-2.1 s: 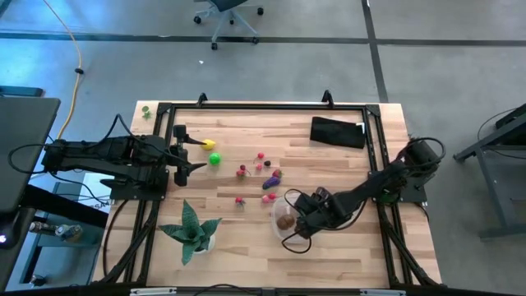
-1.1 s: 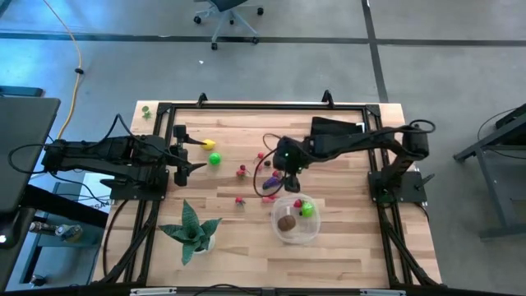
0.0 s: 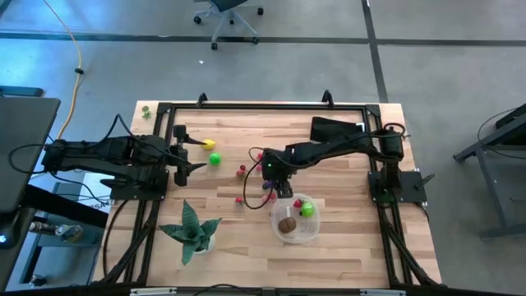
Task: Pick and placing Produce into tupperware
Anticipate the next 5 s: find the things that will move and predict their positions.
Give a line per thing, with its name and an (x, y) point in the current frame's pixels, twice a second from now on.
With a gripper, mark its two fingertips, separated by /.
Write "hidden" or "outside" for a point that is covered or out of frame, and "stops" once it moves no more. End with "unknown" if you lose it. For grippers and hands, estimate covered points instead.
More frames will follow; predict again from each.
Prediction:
purple toy eggplant: (271, 183) (271, 183) (270, 183) hidden hidden hidden (286, 210) stops
robot's right gripper: (274, 188)/(272, 178) (273, 189)/(271, 179) (273, 187)/(272, 180) (279, 185)/(278, 177) (290, 209)/(291, 202) (288, 212)/(289, 204) (287, 211)/(289, 199) (277, 175)/(279, 164) stops

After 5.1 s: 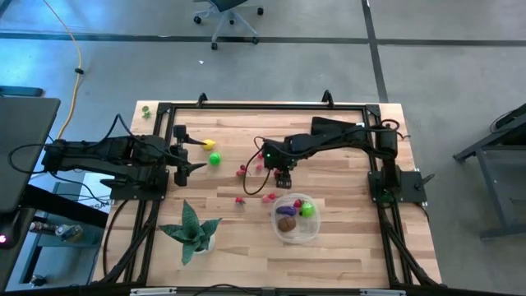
red toy strawberry: (278, 172) (278, 171) (278, 171) hidden hidden hidden hidden hidden (302, 224) stops
robot's right gripper: (278, 178)/(278, 168) (277, 177)/(277, 170) (276, 174)/(277, 167) (286, 186)/(288, 179) (292, 219)/(294, 212) (294, 220)/(297, 213) (293, 218)/(298, 206) (310, 195)/(313, 185) (334, 196)/(333, 192) stops

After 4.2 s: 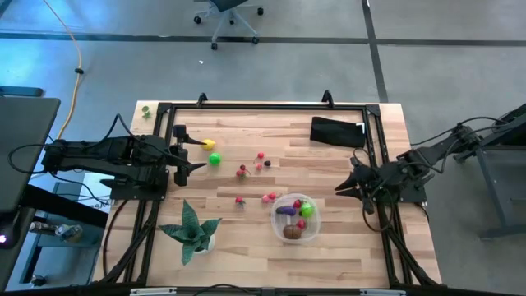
robot's left gripper: (207, 145)/(207, 163) (207, 145)/(207, 163) (209, 145)/(210, 163) (211, 146)/(212, 164) (197, 138)/(201, 155) (200, 123)/(202, 138) (211, 121)/(212, 136) (210, 133)/(210, 146) (209, 138)/(208, 151) (210, 142)/(209, 154) (210, 143)/(209, 151)

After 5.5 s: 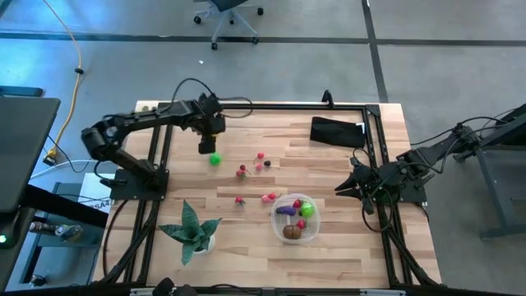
yellow toy lemon: (214, 132) (250, 152) (282, 201) hidden hidden (280, 212) stops
robot's left gripper: (216, 131)/(216, 140) (257, 148)/(254, 159) (287, 196)/(281, 206) (291, 211)/(285, 220) (289, 209)/(282, 220) (286, 205)/(279, 215) (243, 146)/(240, 158) (213, 140)/(210, 152) (210, 143)/(216, 150) (208, 144)/(217, 148) (213, 144)/(222, 148)

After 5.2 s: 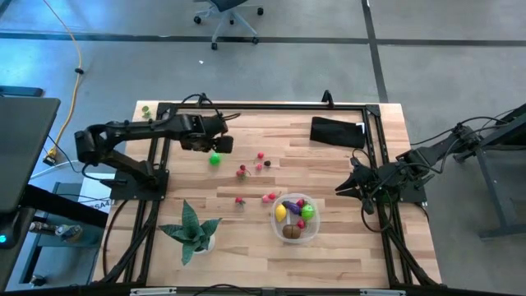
green toy lime: (215, 159) (215, 159) (215, 159) (215, 159) (215, 159) (215, 159) (229, 168) (251, 182) hidden hidden (286, 215)
robot's left gripper: (211, 148)/(222, 149) (209, 156)/(220, 154) (206, 158)/(221, 154) (207, 160)/(222, 157) (209, 161)/(220, 158) (209, 161)/(220, 159) (220, 158)/(231, 157) (250, 169)/(260, 170) (279, 196)/(289, 201) (286, 207)/(295, 214) (283, 208)/(292, 216)

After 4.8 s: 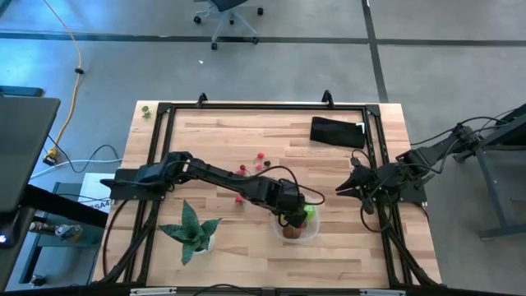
robot's left gripper: (284, 207)/(293, 214) (281, 207)/(294, 217) (264, 190)/(278, 201) (235, 172)/(250, 180) (235, 166)/(249, 174) (240, 166)/(247, 180) (242, 161)/(244, 177) (239, 161)/(238, 176) (239, 161)/(235, 176) (239, 166)/(235, 179) (241, 170)/(239, 177)

